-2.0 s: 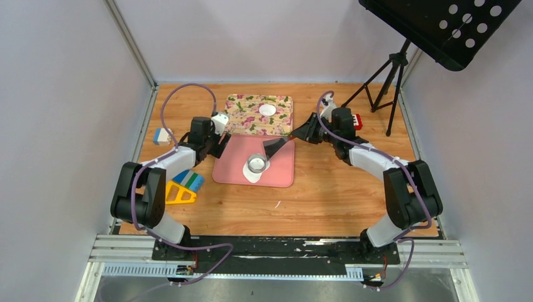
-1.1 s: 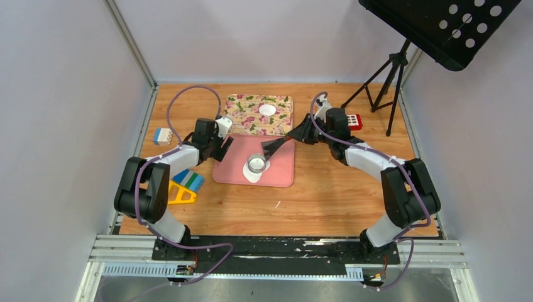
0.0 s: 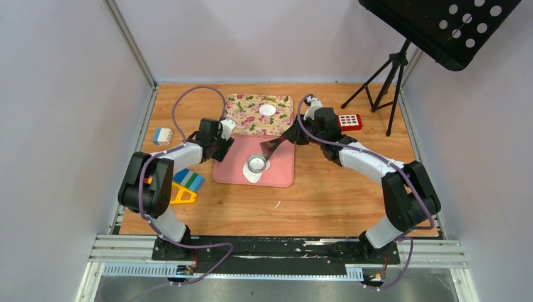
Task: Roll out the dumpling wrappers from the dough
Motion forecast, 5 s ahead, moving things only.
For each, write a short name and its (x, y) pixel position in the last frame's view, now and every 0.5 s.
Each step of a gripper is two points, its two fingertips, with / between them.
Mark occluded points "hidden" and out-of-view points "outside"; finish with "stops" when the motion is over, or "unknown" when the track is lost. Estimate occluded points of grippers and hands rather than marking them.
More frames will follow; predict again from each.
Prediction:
metal scraper with wooden handle: (276, 144) (286, 141) (277, 139) (275, 144) (275, 146) (274, 147) (273, 147) (277, 143) (279, 138) (281, 138) (282, 142)
robot's right gripper: (285, 134)/(287, 133) (293, 131)/(296, 131) (285, 128)/(287, 128) (283, 132)/(285, 132) (283, 133)/(285, 133) (282, 135)/(284, 135) (281, 133)/(284, 133) (284, 130)/(286, 129) (283, 125)/(286, 124) (285, 125)/(287, 124) (278, 126)/(281, 124)

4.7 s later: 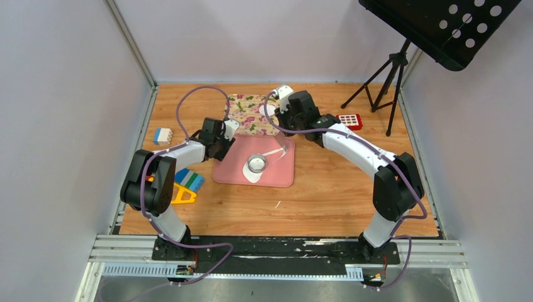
metal scraper with wooden handle: (282, 138) (281, 145) (280, 151) (279, 157) (282, 158) (283, 157) (285, 154) (283, 151) (272, 147) (260, 142) (250, 136)
robot's right gripper: (282, 126)/(284, 125) (279, 121)/(282, 119) (278, 142)/(280, 140) (274, 147)/(276, 145) (276, 150)/(278, 147) (276, 154)/(278, 152) (282, 146)/(284, 144) (275, 145)/(277, 142) (265, 138)/(266, 136) (249, 136)/(250, 133) (245, 125)/(247, 123)

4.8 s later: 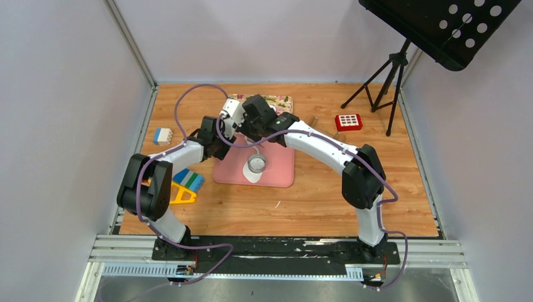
metal scraper with wooden handle: (255, 139) (246, 133) (245, 136) (241, 143) (235, 149) (230, 160) (226, 160) (248, 161) (269, 163) stops
white dough trimming: (252, 167) (252, 167) (252, 167) (251, 169) (249, 169) (247, 172) stops
robot's left gripper: (217, 146)/(225, 152) (215, 143)/(224, 148) (199, 131)/(209, 136) (195, 131)/(206, 136) (196, 133)/(207, 138) (197, 134)/(208, 139) (198, 135)/(208, 140) (198, 135)/(209, 140) (200, 137)/(211, 142) (203, 140)/(213, 145) (204, 140)/(214, 145)
robot's right gripper: (247, 133)/(249, 130) (245, 123)/(247, 120) (242, 129)/(244, 126) (237, 134)/(239, 131) (231, 141)/(233, 139) (226, 156)/(227, 153) (226, 156)/(228, 153) (238, 151)/(239, 148) (272, 161)/(273, 157) (277, 160)/(277, 157) (271, 163)/(272, 160)

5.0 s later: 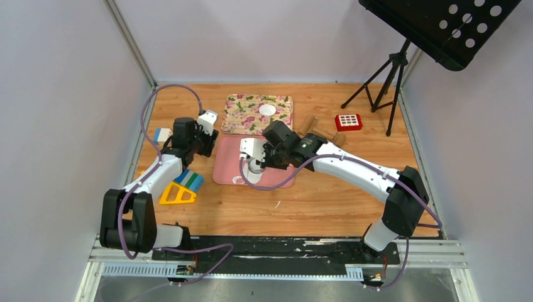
metal scraper with wooden handle: (268, 164) (262, 170) (254, 173) (248, 173) (241, 173) (236, 174) hidden hidden hidden (224, 168) (237, 162)
white dough trimming: (246, 175) (246, 176) (245, 177) (240, 177) (236, 177) (232, 177) hidden hidden hidden (220, 170) (223, 172)
robot's left gripper: (204, 140)/(214, 145) (204, 140)/(214, 145) (204, 140)/(214, 145) (206, 142)/(216, 146) (202, 146)/(212, 150) (206, 148)/(216, 152) (213, 153)/(215, 154) (215, 153)/(215, 153) (215, 153)/(217, 154) (212, 153)/(223, 157) (212, 151)/(220, 154)
robot's right gripper: (271, 163)/(272, 160) (266, 172)/(266, 168) (260, 175)/(260, 172) (248, 174)/(249, 171) (246, 173)/(246, 169) (246, 172)/(246, 169) (235, 176)/(236, 172) (222, 170)/(223, 167) (222, 167)/(223, 164) (220, 165)/(221, 161) (235, 152)/(236, 149)

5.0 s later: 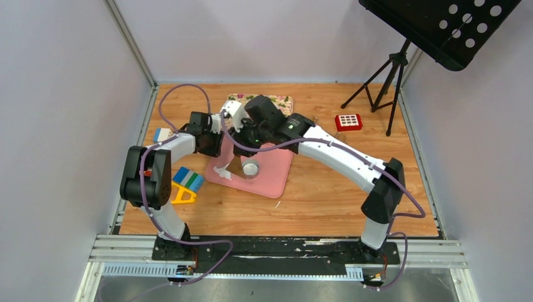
metal scraper with wooden handle: (236, 163) (256, 136) (248, 153) (245, 154) (243, 158) (238, 158) (234, 152) (230, 143) (247, 138) (275, 134) (301, 140)
metal ring cutter: (250, 168) (253, 168) (256, 163) (258, 161) stops
white dough trimming: (223, 172) (229, 170) (229, 169) (231, 169) (232, 169) (230, 167) (229, 158) (229, 152) stops
round white dough wrapper: (250, 169) (253, 169) (256, 165) (258, 163) stops
pink mat: (249, 166) (251, 165) (252, 160) (255, 158) stops
robot's left gripper: (212, 151)/(220, 153) (218, 152)/(218, 152) (218, 153)/(218, 153) (219, 154)/(219, 154) (219, 154)/(219, 154) (219, 154)/(219, 154) (219, 154)/(219, 154) (220, 154)/(220, 154) (217, 157)/(222, 156) (210, 142)/(224, 140) (240, 128)/(252, 132)
robot's right gripper: (235, 151)/(237, 149) (260, 125)/(262, 122) (252, 139)/(254, 137) (249, 137)/(252, 136) (243, 145)/(246, 144) (236, 142)/(239, 140) (229, 136)/(232, 134) (227, 130)/(229, 128) (229, 123)/(231, 121) (275, 112)/(277, 110) (311, 123)/(314, 123)

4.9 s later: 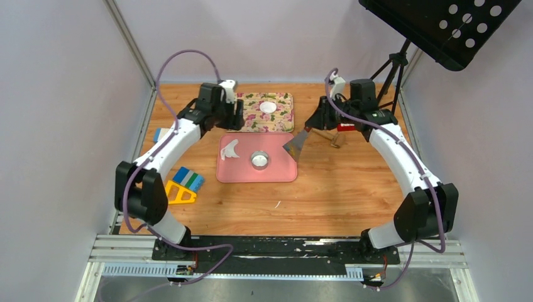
metal scraper with wooden handle: (300, 141) (305, 137) (309, 135) (309, 135) (309, 135) (309, 135) (309, 135) (306, 138) (303, 142) (302, 143) (300, 150)
metal ring cutter: (260, 160) (260, 160) (260, 160) (260, 160) (260, 160) (260, 160) (261, 160) (263, 159) (265, 155) (261, 147) (217, 127)
robot's left gripper: (230, 121)/(244, 124) (245, 145)/(254, 149) (250, 148)/(258, 152) (251, 151)/(257, 155) (253, 154)/(257, 156) (254, 153)/(257, 155) (256, 155)/(256, 155) (258, 154)/(258, 154) (260, 150)/(260, 150) (257, 145)/(257, 145) (208, 125)/(208, 125)
robot's right gripper: (306, 123)/(308, 122) (316, 121)/(318, 120) (317, 120)/(319, 119) (317, 120)/(319, 119) (318, 119)/(320, 119) (318, 119)/(320, 118) (318, 119)/(320, 119) (318, 120)/(320, 120) (315, 124)/(317, 125) (315, 126)/(317, 126) (310, 133)/(312, 134)

